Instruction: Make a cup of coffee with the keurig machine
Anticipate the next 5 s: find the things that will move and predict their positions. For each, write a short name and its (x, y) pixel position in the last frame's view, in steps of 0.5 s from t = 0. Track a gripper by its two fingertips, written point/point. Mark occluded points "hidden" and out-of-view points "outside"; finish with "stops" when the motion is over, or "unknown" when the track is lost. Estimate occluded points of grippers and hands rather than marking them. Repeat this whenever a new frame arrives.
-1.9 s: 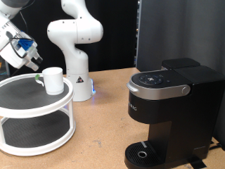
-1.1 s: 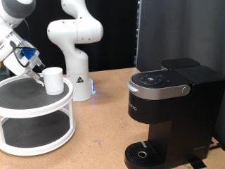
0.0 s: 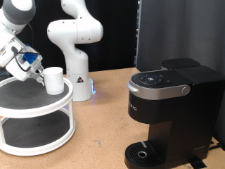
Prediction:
white mug: (53, 81) (54, 79) (55, 71) (54, 60) (62, 63) (81, 70) (97, 72) (100, 76) (101, 83) (105, 96) (107, 108)
robot gripper: (42, 82)/(45, 76) (43, 79)/(44, 76) (44, 71)/(45, 68) (42, 61)/(43, 58) (50, 64)/(51, 61) (68, 69)/(69, 66) (84, 71)/(86, 68) (87, 75)/(88, 72) (89, 82)/(90, 79) (93, 95)/(94, 92) (95, 107)/(96, 104)

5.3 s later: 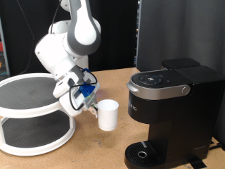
white mug: (107, 115) (108, 121) (113, 124) (120, 127) (129, 131) (137, 135) (140, 138) (141, 144) stops
robot gripper: (95, 113)/(97, 110) (96, 119)/(97, 116) (101, 122)/(102, 119) (108, 124)/(109, 122) (116, 128)/(118, 126) (124, 132)/(126, 129) (128, 136)/(130, 133) (127, 140)/(131, 131) (121, 140)/(127, 124) (116, 132)/(123, 115) (112, 121)/(118, 104)

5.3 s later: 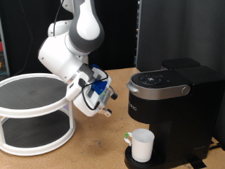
robot gripper: (110, 115)/(116, 98) (114, 96)/(119, 80) (117, 77)/(122, 63) (121, 59)/(126, 45) (133, 60)/(130, 48) (140, 61)/(129, 48) (147, 54)/(134, 46) (152, 54)/(138, 45) (157, 53)/(142, 44) (160, 56)/(145, 47) (161, 64)/(147, 56)

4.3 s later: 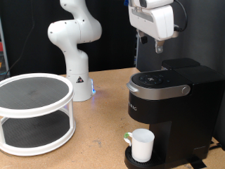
robot gripper: (160, 53)/(144, 43) (160, 61)/(147, 52) (161, 68)/(149, 62) (156, 75)/(151, 72) (154, 77)/(150, 75) (152, 80)/(149, 78) (152, 80)/(148, 78) (150, 81)/(148, 79) stops

